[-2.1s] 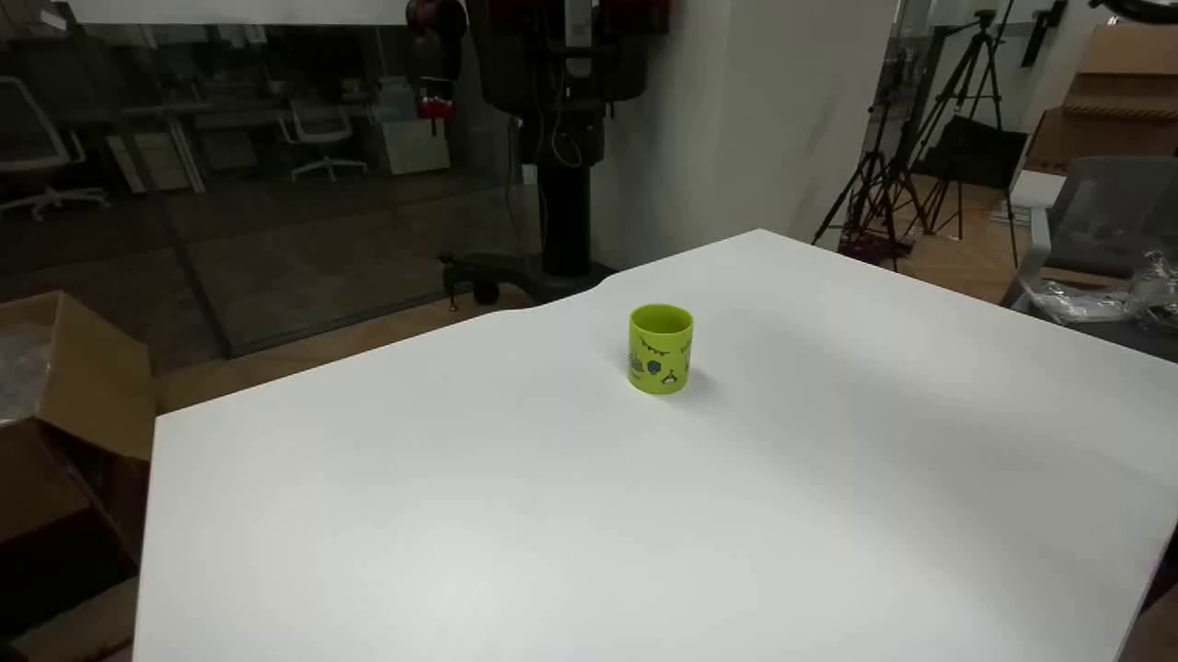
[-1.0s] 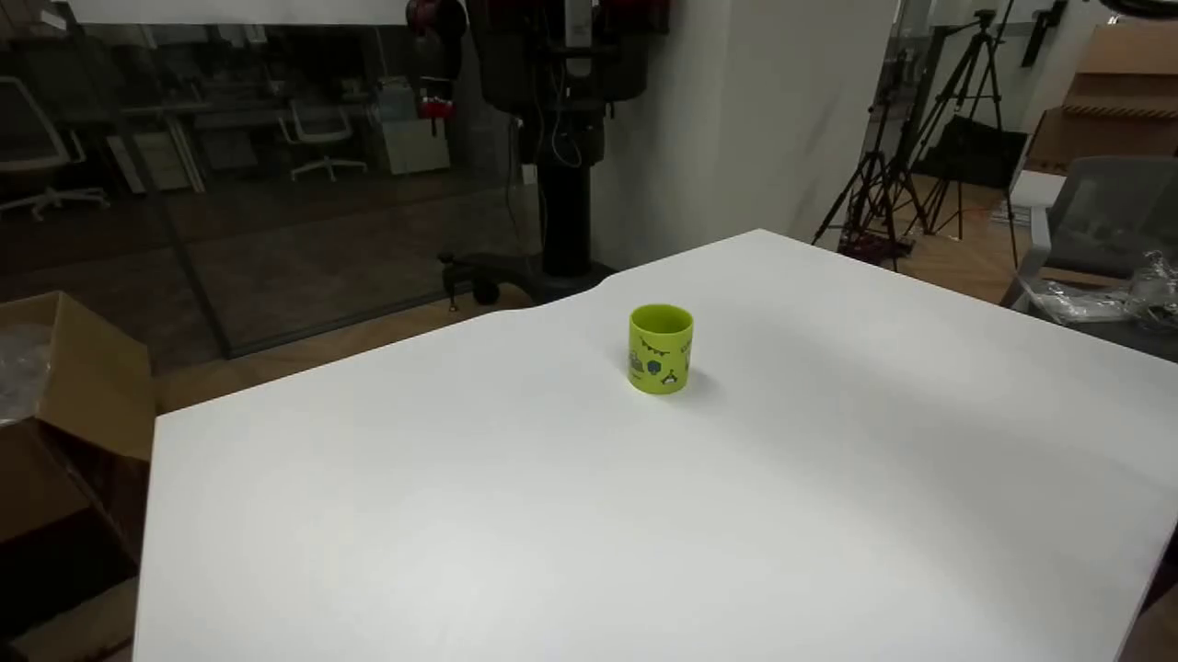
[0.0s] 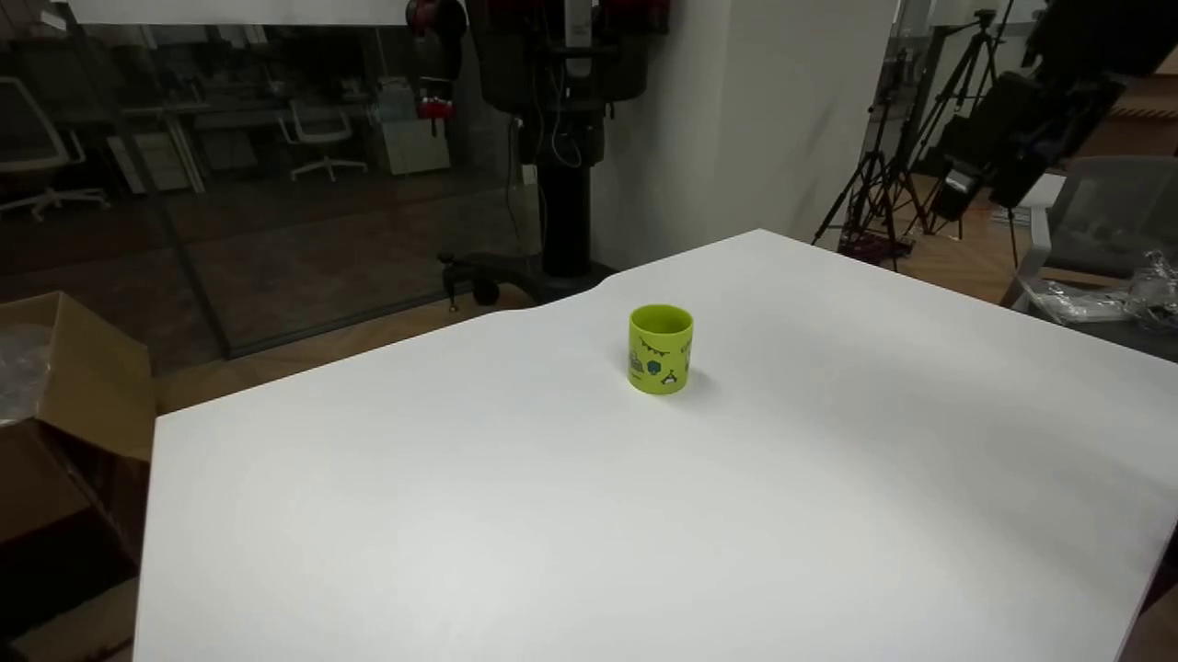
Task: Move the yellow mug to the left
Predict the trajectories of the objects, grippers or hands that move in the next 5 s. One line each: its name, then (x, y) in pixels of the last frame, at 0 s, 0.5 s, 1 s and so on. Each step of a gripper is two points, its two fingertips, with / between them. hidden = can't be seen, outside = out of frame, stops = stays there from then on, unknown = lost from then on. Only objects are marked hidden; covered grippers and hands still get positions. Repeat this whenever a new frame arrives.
gripper: (999, 201)/(944, 213) (963, 192)/(890, 191) (911, 223)/(837, 228) (857, 229)/(795, 240) (755, 260)/(709, 279) (748, 271)/(704, 290) (736, 290)/(694, 309) (712, 293)/(671, 311) (683, 285)/(642, 304) (676, 289)/(635, 309) (676, 292)/(634, 311)

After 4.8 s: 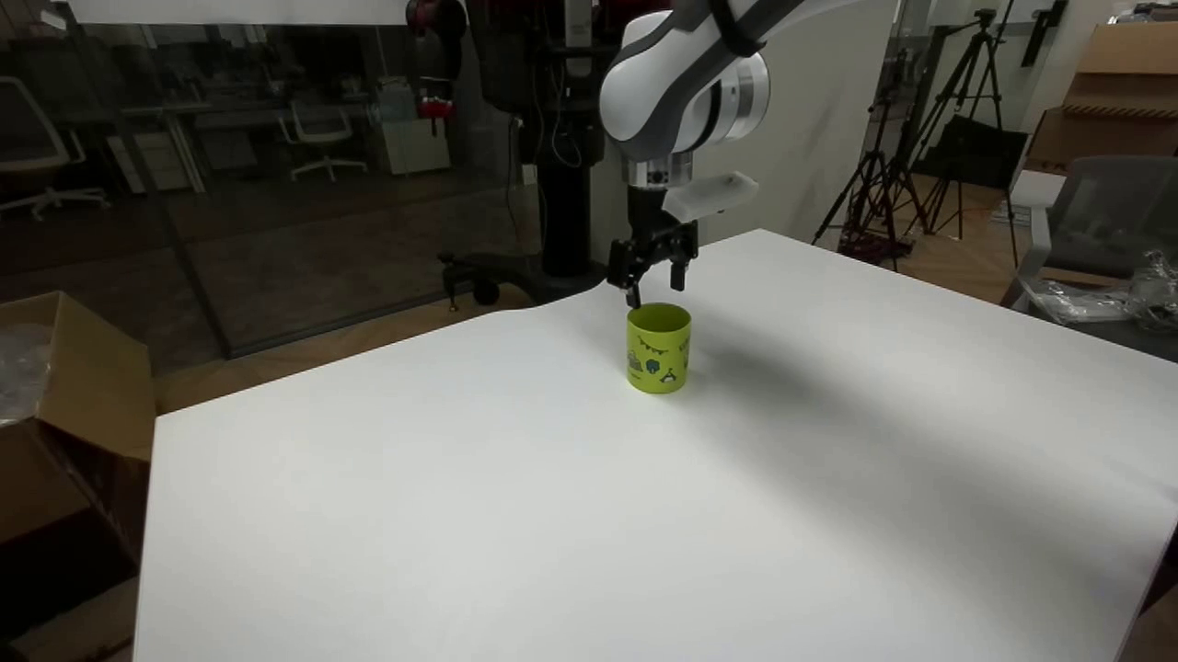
yellow-green mug: (657, 348) (661, 352) (665, 357) (665, 357) (665, 357) (665, 357) (665, 359) (665, 361) (660, 370) (645, 398) (653, 409)
gripper: (676, 290)/(635, 309) (679, 299)/(634, 316) (698, 310)/(645, 323) (728, 296)/(671, 308) (735, 316)/(680, 330) (731, 335)/(694, 345) (709, 338)/(700, 340) (704, 339)/(699, 341) (691, 350)/(685, 352) (676, 377)/(671, 380) (679, 387)/(673, 390)

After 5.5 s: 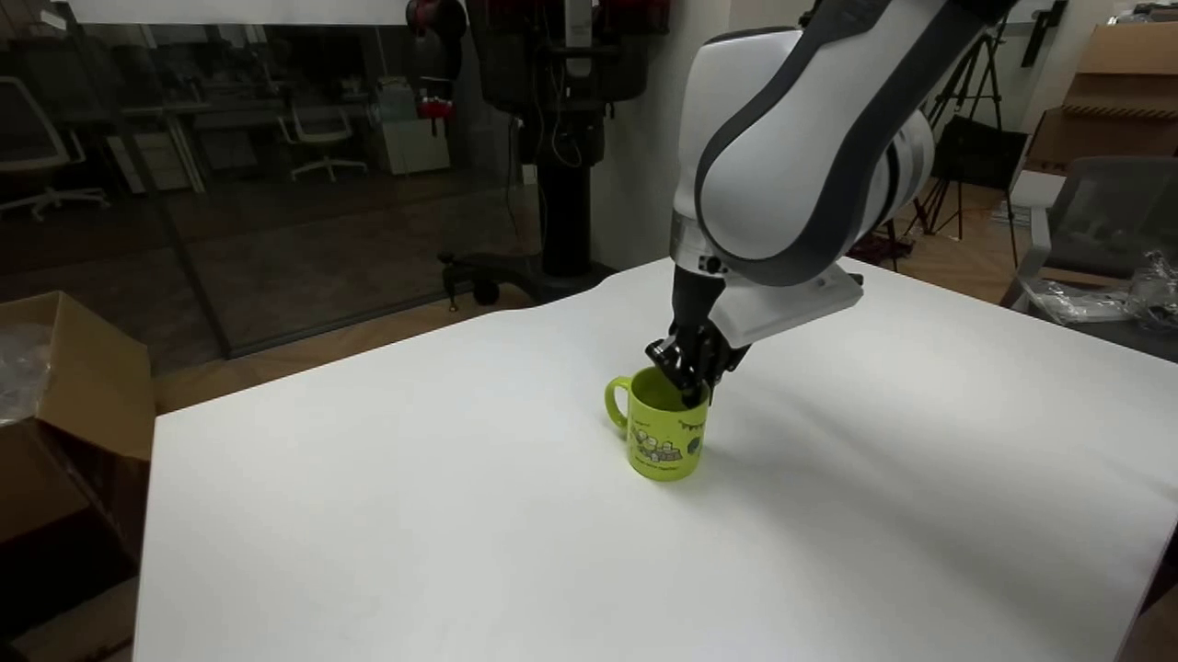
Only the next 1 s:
gripper: (699, 401)/(688, 405) (724, 384)/(681, 399) (728, 346)/(667, 368)

